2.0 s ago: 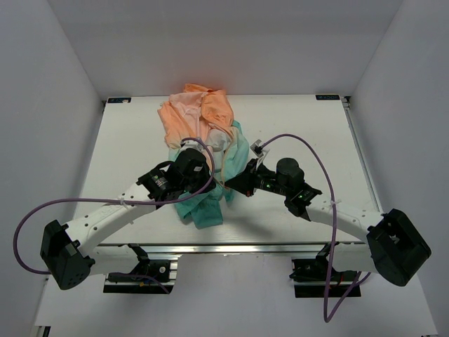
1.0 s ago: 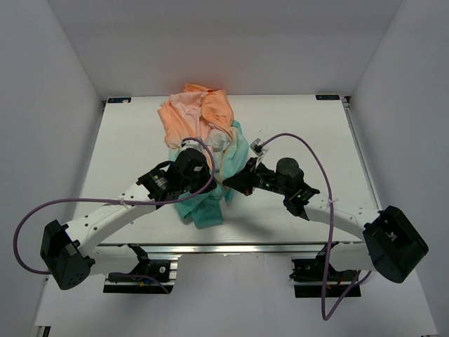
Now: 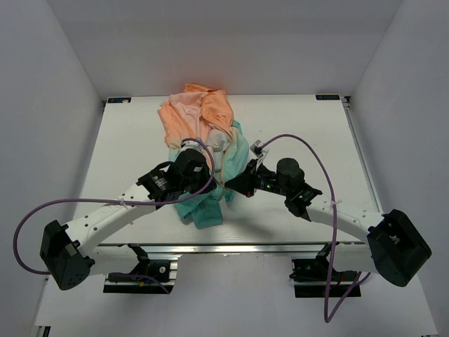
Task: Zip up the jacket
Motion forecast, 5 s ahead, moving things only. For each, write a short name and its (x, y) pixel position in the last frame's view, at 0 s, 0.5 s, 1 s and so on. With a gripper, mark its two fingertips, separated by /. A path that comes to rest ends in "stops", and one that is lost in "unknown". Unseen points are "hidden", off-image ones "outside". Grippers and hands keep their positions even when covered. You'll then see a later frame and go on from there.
robot's left gripper: (215, 184)/(215, 184) (216, 185)/(216, 185) (218, 189)/(218, 189) (218, 192)/(218, 192) (208, 201)/(214, 200) (194, 217)/(211, 212) (207, 210)/(219, 208) (209, 210)/(219, 209) (205, 202)/(219, 205) (206, 201)/(216, 203) (208, 199)/(216, 201)
robot's right gripper: (225, 183)/(225, 183) (224, 181)/(224, 181) (223, 181)/(223, 181) (221, 182)/(221, 182) (217, 200)/(217, 200) (215, 201)/(215, 201) (214, 199)/(214, 199) (214, 199)/(214, 199) (214, 193)/(214, 193) (211, 189)/(211, 189) (211, 189)/(211, 189)

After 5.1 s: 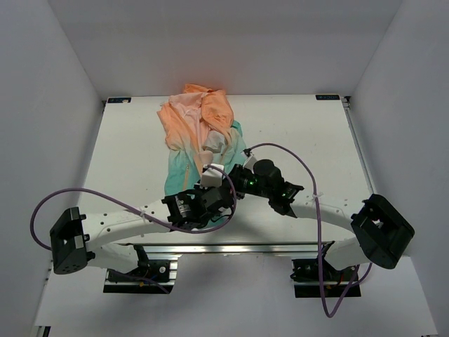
robot's left gripper: (209, 199)/(216, 200) (210, 201)/(210, 201) (207, 208)/(207, 208) (210, 212)/(210, 212) (215, 210)/(215, 210) (211, 210)/(211, 210) (210, 209)/(210, 209) (214, 203)/(214, 203) (212, 199)/(212, 199) (220, 201)/(220, 201) (221, 205)/(221, 205)
robot's right gripper: (210, 190)/(210, 190) (210, 188)/(210, 188) (208, 192)/(208, 192) (210, 196)/(210, 196) (211, 188)/(221, 189) (219, 186)/(230, 179) (219, 181)/(229, 169) (212, 193)/(219, 185) (226, 195)/(233, 190) (225, 184)/(232, 177) (221, 194)/(226, 186)

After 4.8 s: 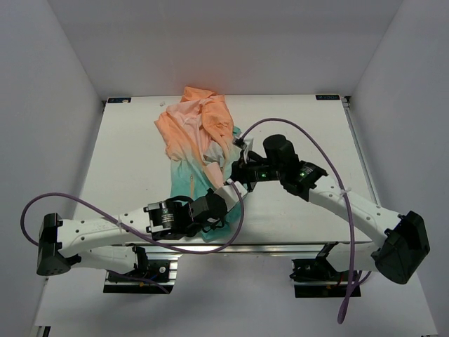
robot's left gripper: (221, 206)/(221, 206) (221, 205)/(221, 205) (221, 208)/(221, 208) (222, 209)/(222, 209) (223, 211)/(223, 211) (225, 214)/(225, 214) (225, 217)/(225, 217) (225, 218)/(233, 226) (193, 213)/(214, 218) (207, 208)/(224, 205) (221, 214)/(233, 212)
robot's right gripper: (220, 191)/(225, 183) (222, 201)/(226, 193) (224, 201)/(226, 194) (221, 197)/(225, 189) (234, 193)/(245, 192) (228, 203)/(235, 206) (228, 204)/(228, 204) (231, 195)/(231, 195) (238, 198)/(238, 198) (236, 200)/(236, 200) (243, 202)/(243, 202)

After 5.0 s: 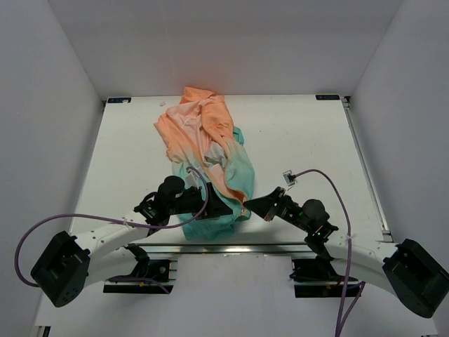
robot's left gripper: (220, 214)/(232, 211) (229, 216)/(238, 215) (238, 212)/(241, 211) (239, 211)/(239, 211) (235, 210)/(235, 210) (233, 210)/(234, 210) (234, 210)/(234, 210) (234, 210)/(234, 210) (232, 212)/(234, 212) (233, 211)/(233, 211) (230, 208)/(230, 208)
robot's right gripper: (244, 202)/(244, 202) (243, 201)/(243, 201) (241, 199)/(241, 199) (241, 199)/(241, 199) (237, 196)/(243, 188) (230, 206)/(235, 199) (230, 205)/(233, 200) (232, 202)/(232, 202) (232, 201)/(232, 201) (232, 200)/(232, 200) (233, 179)/(233, 179)

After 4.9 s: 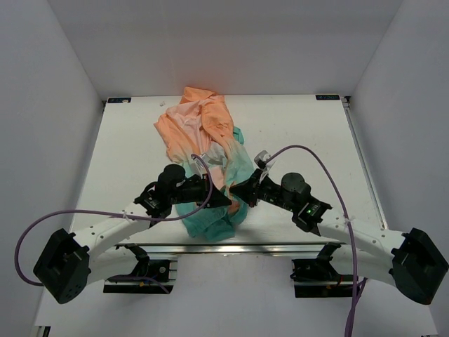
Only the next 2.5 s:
orange and teal jacket: (206, 164) (206, 164) (211, 169) (213, 169) (214, 170) (213, 175)
robot's left gripper: (231, 203)/(231, 203) (227, 216)/(227, 216) (208, 244)/(208, 244) (204, 248)/(204, 248) (193, 253)/(206, 247) (186, 182)/(209, 177)
robot's right gripper: (231, 186)/(231, 186) (236, 173)/(236, 173) (233, 119)/(233, 119) (244, 74)/(244, 74) (245, 88)/(253, 87) (262, 92)/(282, 91)

